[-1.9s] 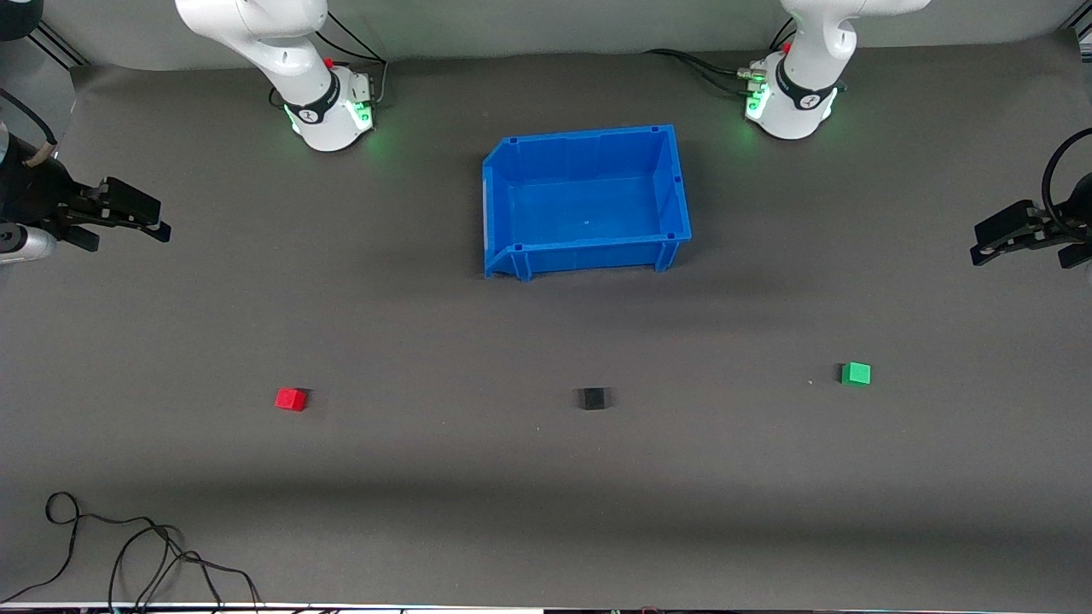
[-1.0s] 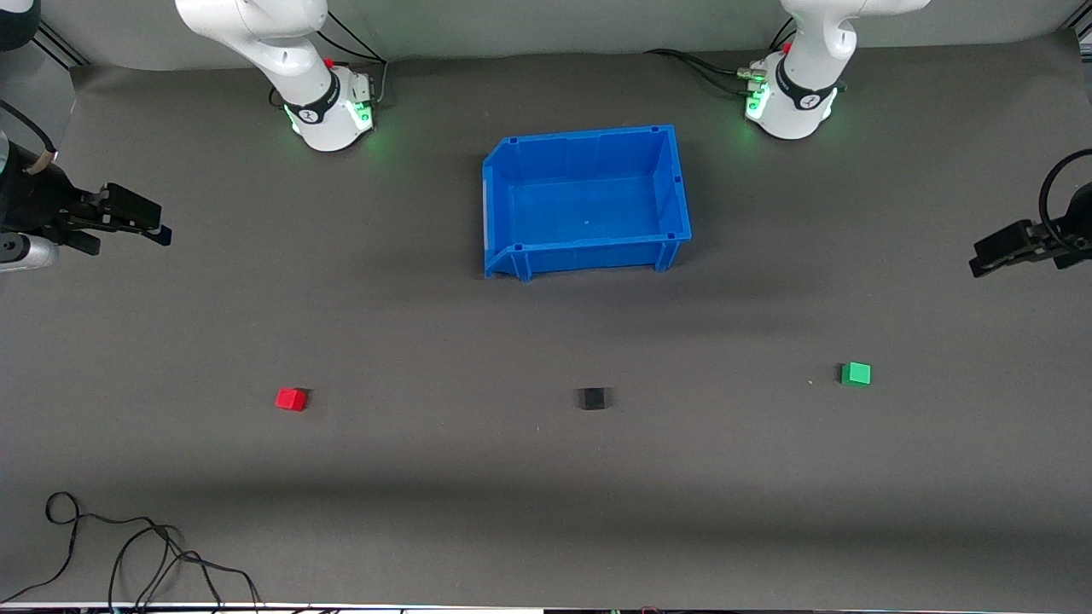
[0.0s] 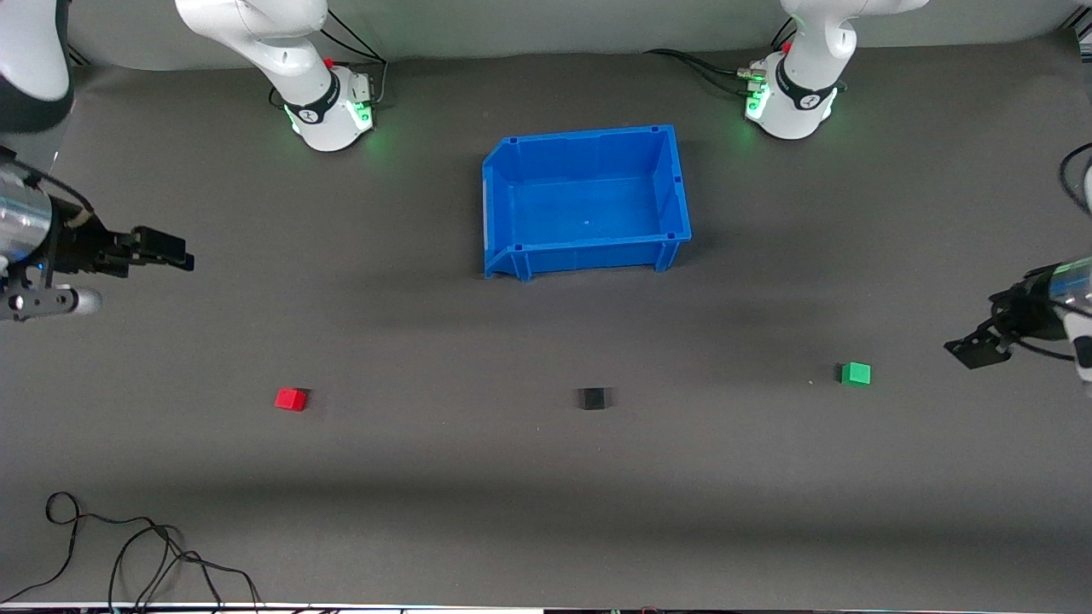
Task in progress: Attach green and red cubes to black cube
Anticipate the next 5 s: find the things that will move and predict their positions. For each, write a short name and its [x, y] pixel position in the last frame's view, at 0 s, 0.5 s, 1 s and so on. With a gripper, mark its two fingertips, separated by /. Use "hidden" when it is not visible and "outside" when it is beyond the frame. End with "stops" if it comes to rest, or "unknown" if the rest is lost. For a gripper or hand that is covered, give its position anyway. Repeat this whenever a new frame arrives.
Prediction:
green cube: [857, 373] [857, 373] [857, 373] [857, 373] [857, 373] [856, 374] [855, 379] [852, 379] [838, 387] [823, 395] [802, 402]
robot's left gripper: [951, 349]/[991, 305] [921, 386]/[930, 333] [906, 412]/[905, 361] [886, 411]/[883, 366] [871, 405]/[870, 362] [866, 399]/[865, 365] [863, 394]/[863, 371] [861, 392]/[861, 373] [872, 396]/[871, 376] [864, 411]/[860, 390] [809, 412]/[806, 392]
robot's right gripper: [130, 271]/[190, 265] [168, 273]/[208, 309] [199, 305]/[213, 357] [236, 350]/[240, 400] [255, 371]/[256, 417] [277, 371]/[274, 415] [280, 375]/[276, 418] [287, 378]/[283, 421] [293, 386]/[291, 417] [301, 394]/[300, 411] [312, 398]/[311, 416]

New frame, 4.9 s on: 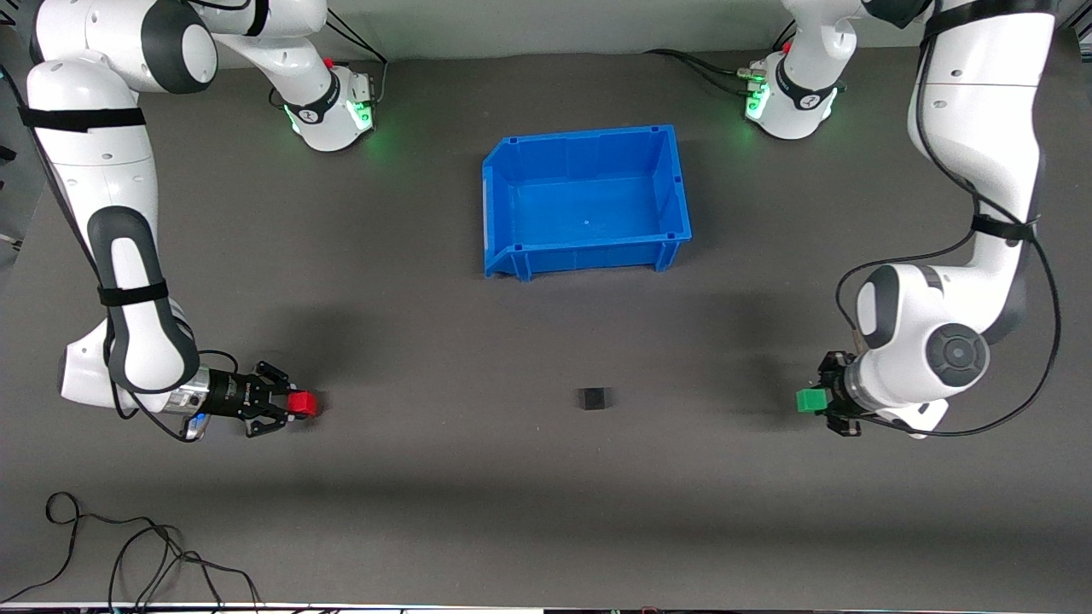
red cube: [302, 404] [345, 411] [414, 416] [478, 413] [536, 411] [563, 409] [573, 409] [579, 404] [582, 403] stops
green cube: [812, 401] [769, 404] [714, 408] [672, 401] [634, 395] [623, 392] [616, 392] [619, 394] [621, 395] hidden hidden
robot's left gripper: [819, 412]/[816, 392] [778, 417]/[775, 396] [724, 420]/[721, 400] [671, 413]/[668, 393] [645, 406]/[641, 387] [633, 401]/[629, 382] [625, 403]/[621, 384] [627, 405]/[623, 386] [630, 406]/[626, 387] [628, 413]/[620, 380] [628, 413]/[620, 380]
robot's right gripper: [307, 397]/[306, 415] [350, 404]/[349, 424] [419, 408]/[417, 429] [484, 409]/[482, 430] [539, 404]/[539, 424] [565, 404]/[565, 423] [573, 404]/[573, 422] [580, 399]/[580, 417] [583, 397]/[583, 416] [593, 394]/[593, 413] [588, 384]/[590, 423]

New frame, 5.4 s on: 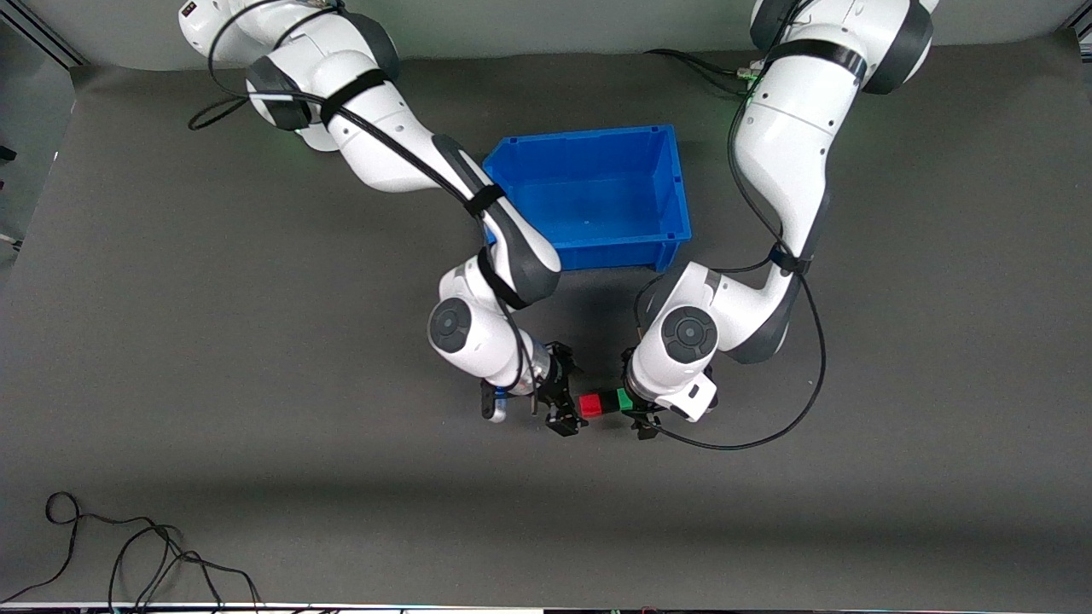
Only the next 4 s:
robot's left gripper: [636, 425]/[626, 379] [670, 400]/[680, 350] [786, 391]/[818, 344] [905, 313]/[968, 289] [947, 267]/[1022, 264] [955, 256]/[1035, 262] [969, 255]/[1049, 261] stops
robot's right gripper: [580, 377]/[583, 424] [515, 370]/[522, 423] [372, 342]/[391, 398] [232, 278]/[269, 323] [180, 274]/[234, 294] [128, 275]/[189, 271] [136, 270]/[202, 261] [115, 254]/[181, 246] [120, 252]/[185, 244]

